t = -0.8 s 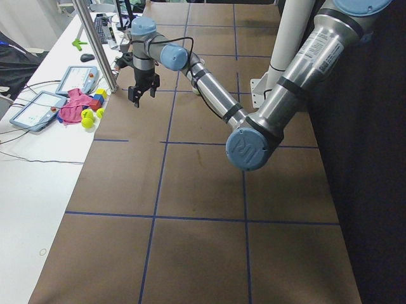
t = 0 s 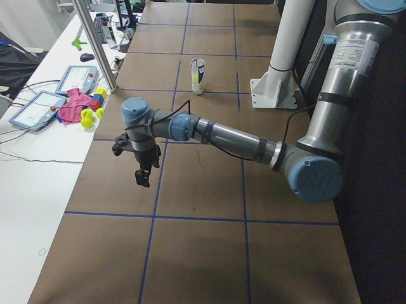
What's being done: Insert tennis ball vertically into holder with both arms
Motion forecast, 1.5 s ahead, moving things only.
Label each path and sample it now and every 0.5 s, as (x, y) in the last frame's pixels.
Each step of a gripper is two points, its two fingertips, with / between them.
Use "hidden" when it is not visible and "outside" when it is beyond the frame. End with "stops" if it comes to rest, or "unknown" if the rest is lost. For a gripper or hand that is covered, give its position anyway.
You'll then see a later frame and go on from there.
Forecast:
robot's left gripper: (148, 186)/(157, 169) (167, 215)/(174, 193) (173, 220)/(179, 197) (173, 219)/(179, 197)

